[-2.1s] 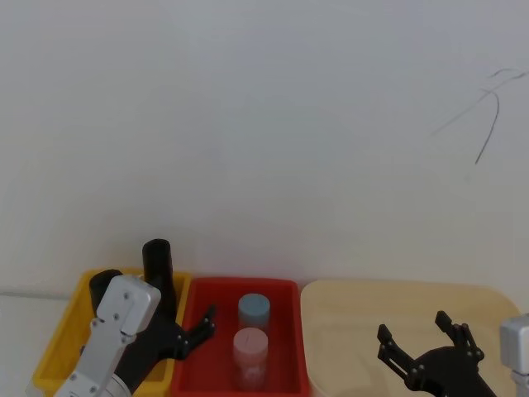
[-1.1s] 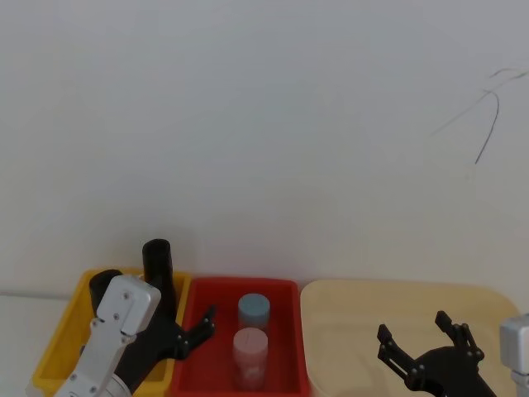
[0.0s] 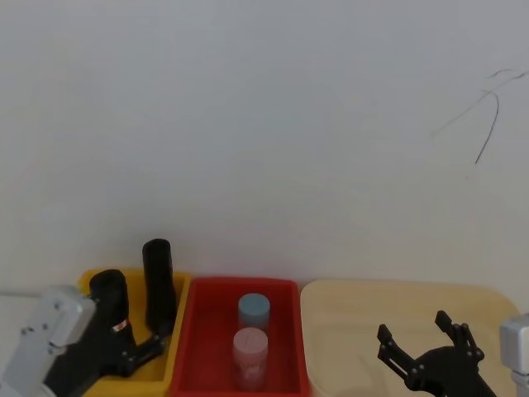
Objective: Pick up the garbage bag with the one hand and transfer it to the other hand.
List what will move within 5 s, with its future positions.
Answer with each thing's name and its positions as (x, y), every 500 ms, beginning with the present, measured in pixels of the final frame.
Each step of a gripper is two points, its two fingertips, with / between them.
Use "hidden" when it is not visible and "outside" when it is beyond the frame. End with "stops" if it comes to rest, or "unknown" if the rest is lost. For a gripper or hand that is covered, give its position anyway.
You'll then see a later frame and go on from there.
black garbage bag roll with red label: (114, 322) (114, 322) (114, 322) (114, 322) (114, 322) (114, 322) (114, 322) (114, 322) (115, 322) (119, 320) (125, 314)
robot's left gripper: (117, 293)/(166, 326) (86, 294)/(133, 326) (70, 295)/(117, 324) (67, 298)/(113, 325) (84, 294)/(129, 320) (89, 288)/(134, 312) (98, 284)/(142, 309) (94, 284)/(137, 308) (102, 283)/(135, 303) (121, 285)/(140, 297) (127, 282)/(143, 293)

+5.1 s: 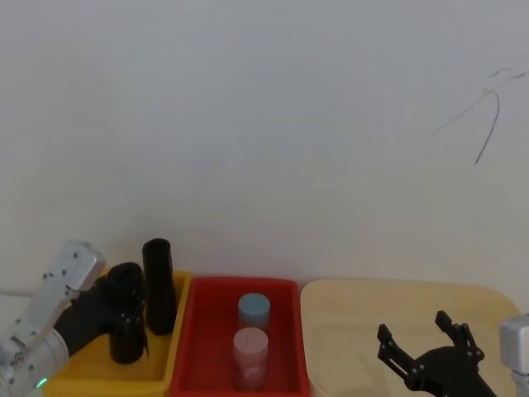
black garbage bag roll with red label: (126, 313) (150, 274) (206, 254) (254, 258) (295, 268) (314, 275) (319, 287) (322, 293) (326, 298) stops
robot's left gripper: (130, 278)/(145, 290) (152, 236)/(168, 249) (209, 211)/(223, 225) (265, 217)/(279, 232) (305, 224)/(319, 240) (327, 231)/(340, 248) (332, 239)/(344, 257) (336, 247)/(348, 266) (341, 252)/(354, 271) stops
robot's right gripper: (381, 328)/(436, 313) (380, 328)/(436, 313) (369, 325)/(421, 304) (348, 333)/(395, 301) (318, 348)/(356, 303) (304, 352)/(338, 304) (309, 344)/(343, 298) (304, 339)/(338, 294) (297, 328)/(328, 290) (297, 317)/(318, 291) (291, 320)/(320, 285)

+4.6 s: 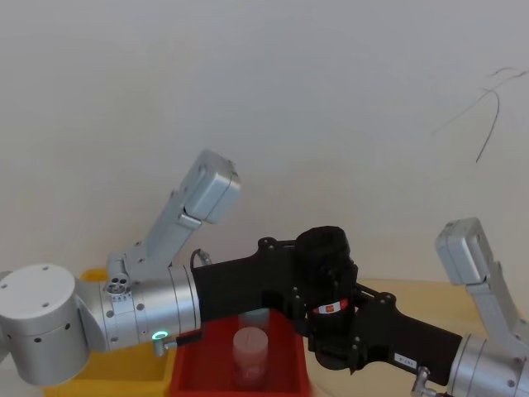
black garbage bag roll with red label: (328, 297) (327, 296) (326, 295) (327, 293) (332, 290) (346, 285) (375, 279) (398, 279) (398, 322) (397, 355) (399, 353)
robot's left gripper: (341, 253)/(354, 272) (339, 252)/(352, 270) (338, 251)/(351, 270) (334, 244)/(358, 277) (327, 238)/(362, 286) (291, 231)/(326, 274) (229, 221)/(266, 257) (179, 218)/(220, 249) (134, 222)/(181, 247) (95, 231)/(147, 250) (79, 236)/(133, 253)
robot's right gripper: (294, 319)/(320, 288) (292, 318)/(318, 287) (293, 312)/(311, 290) (293, 311)/(311, 288) (294, 308)/(313, 286) (314, 300)/(333, 280) (343, 291)/(363, 274) (366, 287)/(388, 274) (377, 288)/(402, 276) (373, 293)/(417, 273) (361, 286)/(405, 263)

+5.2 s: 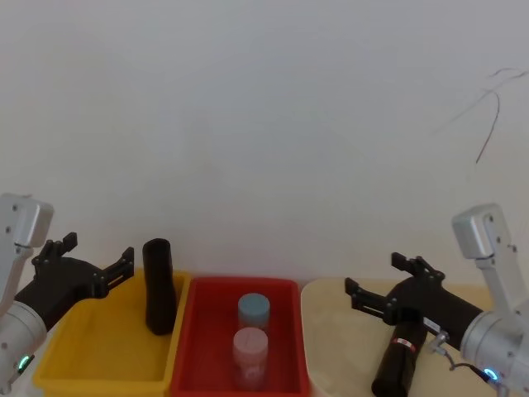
robot's right gripper: (345, 283)/(390, 256) (295, 303)/(335, 268) (266, 326)/(302, 291) (250, 340)/(284, 304) (235, 346)/(267, 307) (231, 345)/(262, 307) (229, 347)/(259, 310) (226, 355)/(256, 319) (227, 356)/(257, 322) (228, 361)/(258, 327) (231, 359)/(253, 335)

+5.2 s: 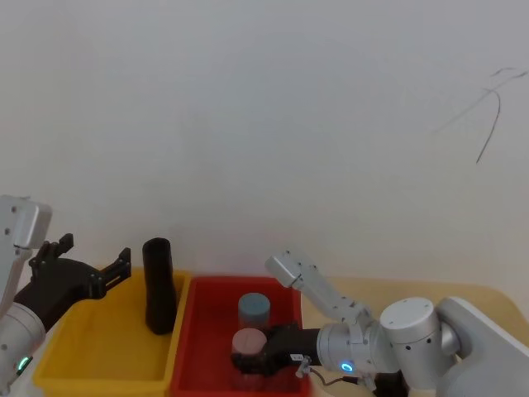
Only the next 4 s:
clear jar with pink lid: (249, 359) (257, 337) (265, 316) (274, 294) (312, 288) (350, 282) (335, 307) (326, 322) (328, 323)
robot's right gripper: (232, 358)/(252, 336) (234, 356)/(254, 334) (240, 333)/(261, 312) (257, 291)/(280, 271) (304, 253)/(330, 236) (334, 276)/(360, 260) (334, 301)/(370, 281) (335, 308)/(373, 287) (342, 298)/(381, 276)

